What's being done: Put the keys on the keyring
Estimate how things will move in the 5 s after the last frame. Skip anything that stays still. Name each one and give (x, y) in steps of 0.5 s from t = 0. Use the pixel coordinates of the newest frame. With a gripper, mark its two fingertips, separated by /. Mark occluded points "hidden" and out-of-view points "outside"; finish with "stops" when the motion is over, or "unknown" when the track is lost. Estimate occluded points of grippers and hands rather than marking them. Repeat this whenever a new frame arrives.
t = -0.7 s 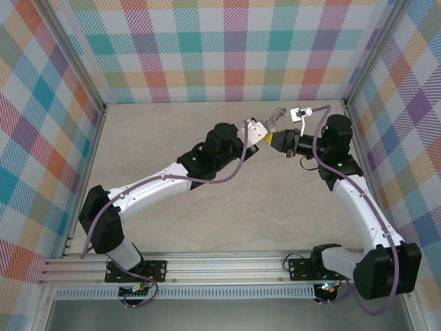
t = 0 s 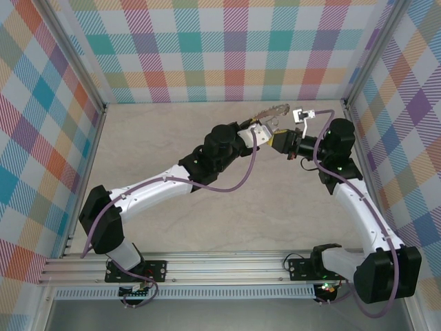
large metal keyring plate: (269, 113) (269, 113) (269, 114) (268, 115) (265, 121) (260, 131) (254, 140) (240, 137) (232, 133) (237, 136) (249, 145)
key with purple tag: (271, 132) (273, 133) (274, 135) (276, 135) (274, 140) (270, 147) (267, 155) (255, 150) (249, 146) (254, 149) (265, 161)
robot's left gripper: (256, 121)/(256, 121) (257, 117)/(257, 118) (257, 117)/(257, 117) (256, 117)/(256, 118) (256, 118)/(256, 118) (254, 125)/(254, 125) (246, 141)/(246, 141) (240, 145)/(240, 146) (229, 138)/(229, 138) (231, 138)/(231, 138) (245, 148)/(245, 148)
robot's right gripper: (265, 136)/(265, 136) (266, 137)/(266, 137) (266, 140)/(266, 140) (271, 138)/(271, 138) (271, 138)/(271, 138) (269, 145)/(269, 145) (263, 158)/(263, 158) (261, 168)/(262, 169) (261, 177)/(264, 181) (274, 164)/(282, 169) (287, 166)/(296, 173)

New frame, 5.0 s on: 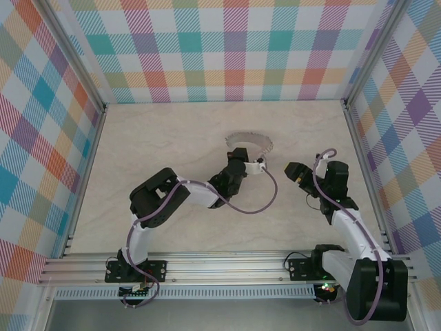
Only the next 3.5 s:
large metal keyring plate: (249, 145) (246, 151) (243, 157) (239, 153) (236, 151) stops
key with purple tag: (265, 161) (264, 166) (263, 172) (260, 169) (256, 166) stops
robot's left gripper: (244, 148)/(244, 148) (246, 163)/(246, 164) (239, 159)/(239, 159) (232, 149)/(232, 156) (220, 135)/(224, 154) (208, 139)/(213, 160) (179, 121)/(200, 137) (140, 146)/(169, 148)
robot's right gripper: (286, 166)/(295, 173) (291, 166)/(300, 174) (290, 166)/(299, 175) (290, 166)/(299, 174) (290, 163)/(300, 172) (290, 161)/(302, 172) (299, 152)/(314, 164) (314, 157)/(335, 169)

